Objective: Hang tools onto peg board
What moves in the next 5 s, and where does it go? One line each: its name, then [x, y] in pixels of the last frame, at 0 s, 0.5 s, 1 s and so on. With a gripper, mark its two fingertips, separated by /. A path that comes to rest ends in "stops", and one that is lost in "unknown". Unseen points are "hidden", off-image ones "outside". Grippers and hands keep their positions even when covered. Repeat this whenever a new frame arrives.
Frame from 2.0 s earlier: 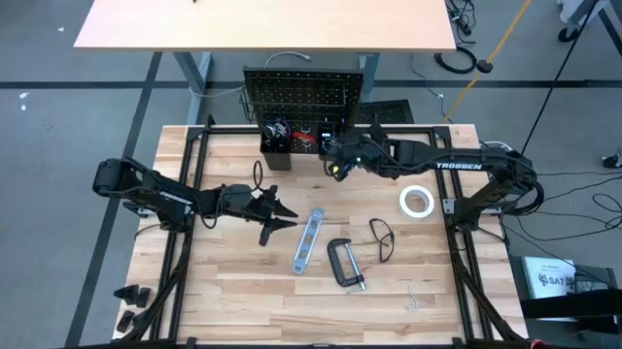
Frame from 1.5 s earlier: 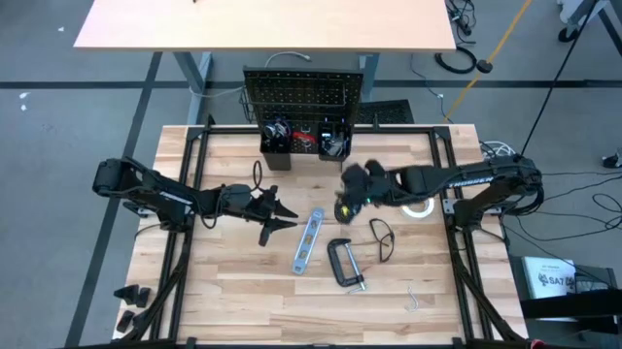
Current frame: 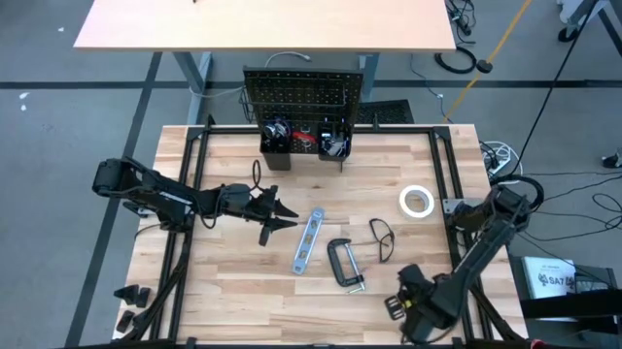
robot's right gripper: [405, 295]/[412, 291] [408, 293]/[416, 290] [412, 294]/[414, 293] [409, 281]/[409, 281] [378, 260]/[378, 260] [354, 217]/[354, 217] [341, 165]/[341, 165] [342, 138]/[342, 138] [345, 135]/[345, 135] [344, 136]/[348, 133] [343, 140]/[350, 135]

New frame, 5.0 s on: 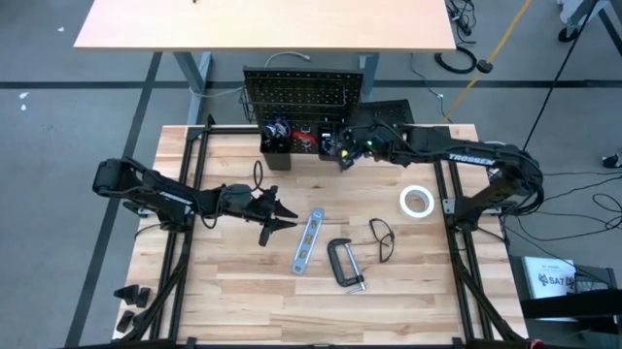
robot's left gripper: [298, 218]/[297, 225] [298, 218]/[297, 225] [298, 218]/[297, 225] [298, 218]/[297, 225] [298, 218]/[297, 225] [296, 218]/[296, 224] [296, 220]/[299, 225] [295, 225]/[298, 233] [307, 240]/[313, 249] [307, 226]/[315, 236] [307, 228]/[316, 236]
robot's right gripper: [343, 140]/[350, 135] [355, 197]/[361, 191] [350, 238]/[355, 232] [340, 244]/[344, 238] [337, 242]/[342, 237] [334, 241]/[339, 236] [334, 244]/[339, 239] [334, 244]/[338, 238] [336, 239]/[339, 232] [342, 240]/[345, 233] [342, 238]/[345, 230]

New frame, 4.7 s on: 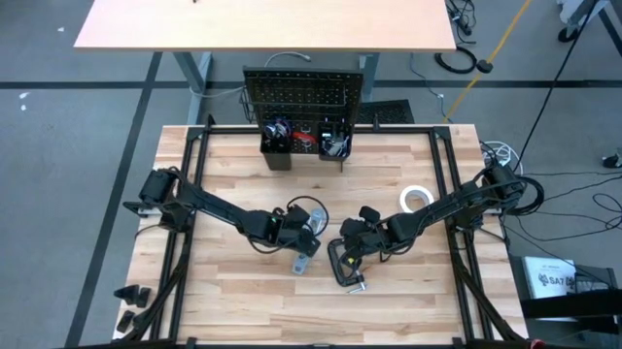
light blue spirit level: [308, 240] [309, 240] [298, 236] [291, 240] [291, 238] [288, 237] [282, 225] [279, 231] [283, 237] [286, 238] [288, 237]
robot's left gripper: [304, 224]/[313, 232] [307, 228]/[317, 236] [290, 224]/[299, 233] [290, 229]/[299, 238] [289, 228]/[298, 237] [293, 226]/[298, 232] [291, 214]/[297, 221] [282, 215]/[284, 224] [290, 229]/[291, 237] stops
robot's right gripper: [342, 240]/[345, 233] [341, 237]/[345, 230] [341, 237]/[345, 230] [341, 234]/[344, 227] [341, 234]/[344, 227] [340, 234]/[343, 227] [330, 233]/[333, 226] [306, 230]/[306, 229] [302, 229]/[302, 229] [301, 227]/[301, 227] [300, 222]/[300, 222]

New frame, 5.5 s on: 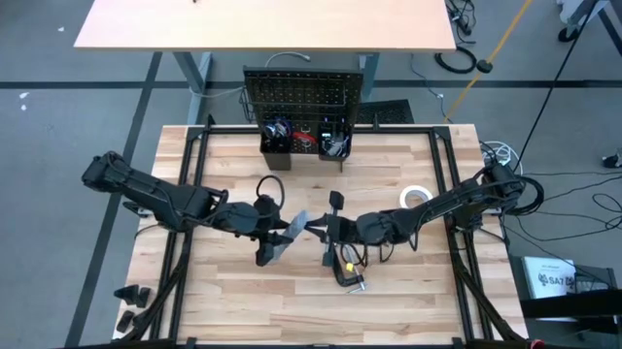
light blue spirit level: [287, 238] [266, 201] [246, 165] [240, 151] [235, 137] [238, 130] [249, 129] [258, 130] [266, 135] [272, 139] [274, 139]
robot's left gripper: [291, 232]/[292, 240] [282, 195]/[286, 202] [243, 161]/[251, 163] [236, 144]/[243, 143] [224, 130]/[230, 127] [234, 121]/[240, 118] [248, 124]/[255, 122] [253, 126]/[265, 126] [254, 127]/[269, 130] [250, 139]/[263, 148] [250, 133]/[251, 133]
robot's right gripper: [299, 222]/[299, 222] [327, 220]/[327, 220] [344, 212]/[344, 212] [347, 207]/[347, 207] stops

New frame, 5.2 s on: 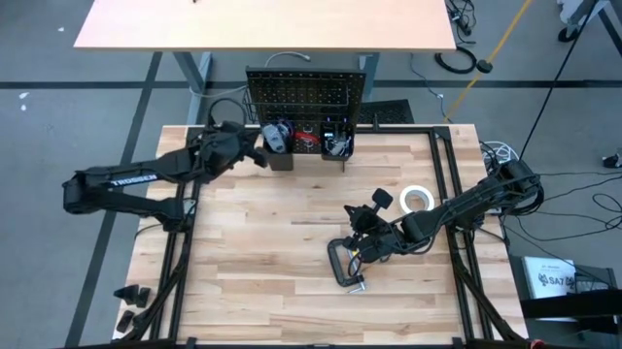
black C-clamp: [346, 265] [346, 265] [346, 265] [346, 265] [346, 265] [346, 265] [346, 265] [342, 262] [335, 249] [332, 215] [331, 153]
robot's left gripper: [258, 132]/[258, 132] [252, 130]/[252, 130] [265, 196]/[265, 196] [272, 232]/[272, 232] [274, 215]/[274, 215] stops
robot's right gripper: [345, 206]/[345, 206] [345, 206]/[345, 206] [330, 229]/[330, 229] [340, 251]/[340, 251] [352, 254]/[353, 253] [349, 254]/[357, 247] [346, 259]/[354, 253] [349, 256]/[351, 254] [337, 243]/[338, 241] [336, 216]/[337, 214] [342, 149]/[343, 147]

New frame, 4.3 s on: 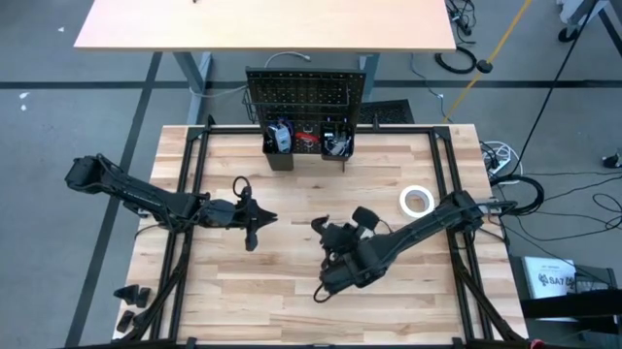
black C-clamp: [332, 237] [332, 182] [331, 98] [324, 58] [322, 79] [322, 85] [322, 90] stops
robot's right gripper: [339, 228]/[340, 226] [338, 182]/[339, 180] [343, 93]/[345, 90] [334, 50]/[335, 48] [323, 69]/[324, 67] [318, 78]/[319, 75] [319, 80]/[320, 77] [321, 89]/[325, 73] [331, 86]/[334, 70] [346, 81]/[355, 64] [375, 132]/[383, 118]

